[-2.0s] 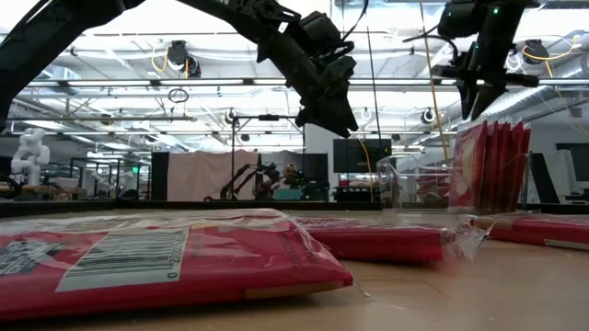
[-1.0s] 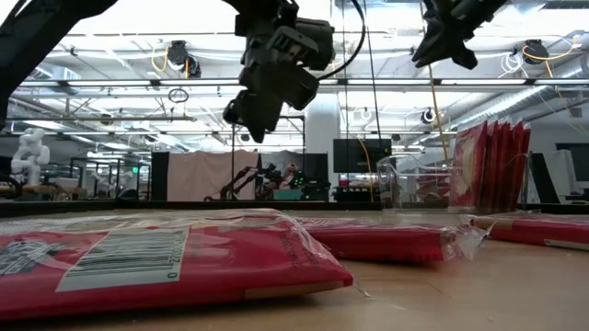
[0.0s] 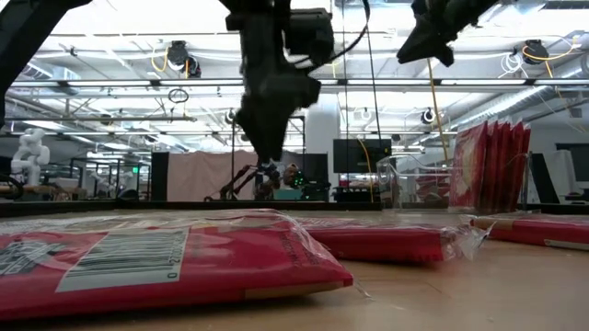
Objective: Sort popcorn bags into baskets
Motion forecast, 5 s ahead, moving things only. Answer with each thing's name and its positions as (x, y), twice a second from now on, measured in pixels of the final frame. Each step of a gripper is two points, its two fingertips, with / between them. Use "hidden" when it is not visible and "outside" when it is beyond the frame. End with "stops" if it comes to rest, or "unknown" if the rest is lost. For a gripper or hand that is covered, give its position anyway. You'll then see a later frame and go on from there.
red popcorn bag: (344, 239) (344, 239) (344, 239) (344, 239) (360, 239) (376, 237) (383, 204) (353, 148) (325, 133) (316, 135) (300, 138)
red popcorn bag: (152, 262) (152, 262) (152, 262) (152, 262) (154, 266) (155, 272) (156, 278) stops
robot's left gripper: (266, 164)/(275, 162) (288, 161)/(297, 158) (249, 164)/(260, 156) (197, 201)/(219, 190) (208, 228)/(225, 214) (233, 249)/(236, 247) (289, 153)/(289, 153) (292, 79)/(292, 79) (291, 64)/(291, 64) (291, 64)/(291, 65) (295, 72)/(294, 73)
robot's right gripper: (397, 57)/(399, 61) (373, 57)/(373, 63) (398, 58)/(397, 67) (393, 62)/(393, 74) (381, 58)/(381, 70) (379, 55)/(379, 67) (382, 79)/(382, 91) outside/(346, 19) outside/(351, 23) (338, 39)/(346, 60) (346, 74)/(348, 80)

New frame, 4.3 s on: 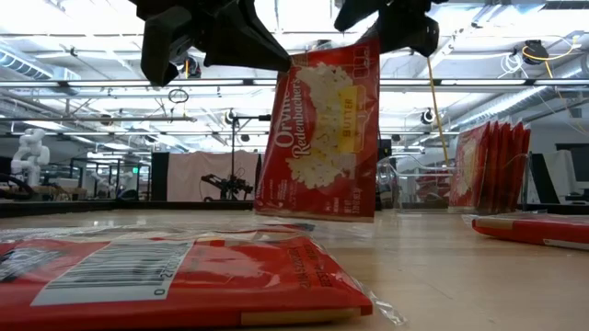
red popcorn bag: (322, 134) (306, 137) (290, 139) (279, 140) (344, 116) (389, 76) (398, 73) (401, 80) (404, 87) (374, 117) (333, 220)
robot's left gripper: (291, 64)/(291, 65) (293, 69)/(293, 69) (298, 70)/(297, 71) (296, 60)/(295, 61) (264, 63)/(274, 75) (274, 98)/(284, 93) (276, 95)/(283, 88) (278, 95)/(285, 90) (296, 78)/(306, 70) (260, 127)/(264, 120) (251, 140)/(252, 123)
robot's right gripper: (340, 27)/(351, 58) (343, 61)/(345, 67) (337, 77)/(343, 93) (341, 96)/(342, 97) (366, 70)/(366, 70) (410, 24)/(410, 24) (435, 44)/(435, 44) (434, 59)/(434, 59) (388, 33)/(388, 33) (345, 45)/(345, 45) (332, 43)/(332, 43)

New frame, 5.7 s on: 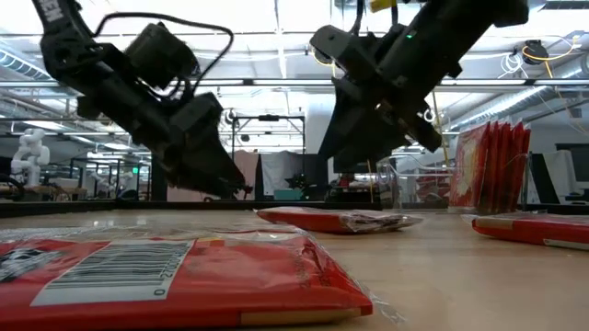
red popcorn bag: (333, 220) (333, 220) (337, 216) (332, 162) (312, 132) (304, 145) (317, 135) (360, 79) (391, 61) (415, 63) (429, 100)
robot's left gripper: (234, 195)/(243, 181) (271, 227)/(287, 207) (277, 224)/(277, 224) (297, 102)/(297, 102) (287, 95)/(287, 95) (287, 95)/(287, 96) (284, 98)/(283, 102) (239, 130)/(249, 133) (245, 130)/(252, 129) (248, 127)/(254, 125) (248, 126)/(254, 123)
robot's right gripper: (323, 158)/(336, 167) (324, 143)/(338, 153) (328, 144)/(341, 153) (327, 46)/(339, 62) (324, 62)/(339, 77) (310, 96)/(324, 107) (321, 95)/(322, 96) (372, 45)/(372, 46) (409, 8)/(410, 8) (425, 30)/(426, 30) (434, 73)/(435, 73)

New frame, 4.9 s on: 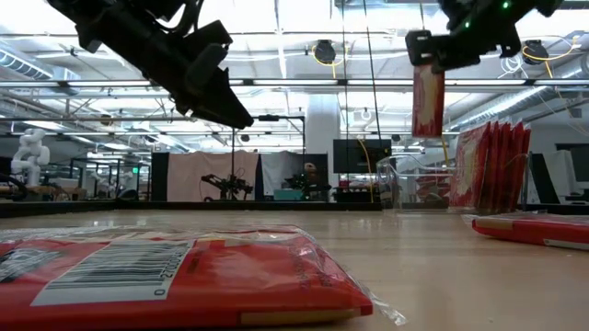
red popcorn bag: (428, 96) (434, 116) (440, 137) (444, 148) (447, 153) (449, 159) (451, 166) (452, 169) (455, 170) stops
robot's right gripper: (435, 66)/(435, 66) (441, 94)/(441, 94) (444, 109)/(445, 109) (447, 114)/(448, 114) (448, 121)/(448, 121) (451, 130)/(452, 129) (451, 130)/(454, 130) (451, 134)/(464, 133) (455, 121)/(467, 120) (429, 61)/(440, 62) (378, 8)/(387, 13)

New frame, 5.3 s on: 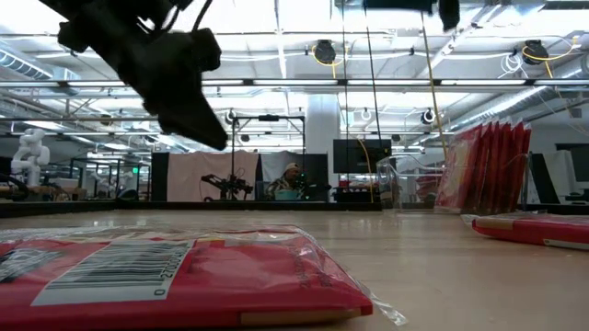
red popcorn bag: (156, 278) (156, 278) (156, 278) (162, 274) (166, 271) (157, 276) (147, 281) (202, 254) (256, 226) (267, 221) (275, 219)
robot's left gripper: (227, 147)/(228, 141) (171, 117)/(157, 96) (89, 119)/(38, 85) outside outside (12, 261)/outside (64, 246)/(36, 248) (160, 71)/(148, 60) (194, 75)/(183, 47) (205, 155)/(204, 154) (216, 230)/(218, 233)
robot's right gripper: outside/(365, 4) (376, 62)/(377, 82) (465, 71)/(453, 97) (333, 185)/(332, 207) (303, 202)/(311, 225) (296, 261)/(308, 273) (291, 269)/(292, 270) (275, 117)/(275, 117) (283, 64)/(283, 64) (348, 161)/(346, 159) (374, 201)/(351, 178)

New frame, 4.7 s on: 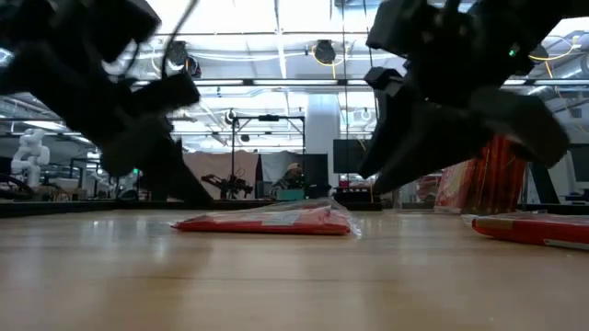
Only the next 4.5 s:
red popcorn bag: (267, 221) (280, 218) (284, 217) (276, 194) (277, 130) (285, 119) (294, 123) (301, 126) (307, 104) (309, 55)
robot's left gripper: (211, 197)/(213, 202) (220, 228)/(222, 231) (223, 229)/(225, 232) (224, 154)/(224, 149) (195, 11)/outside (230, 73)/(229, 55) (281, 101)/(281, 89) (287, 113)/(286, 112) (291, 91)/(291, 90) (293, 47)/(293, 45)
robot's right gripper: (375, 188)/(363, 176) (392, 229)/(363, 204) (365, 231)/(343, 205) (343, 199)/(342, 198) (323, 77)/(323, 77) (326, 73)/(326, 73) (325, 71)/(325, 71) (320, 73)/(320, 73) (341, 8)/(345, 35) outside

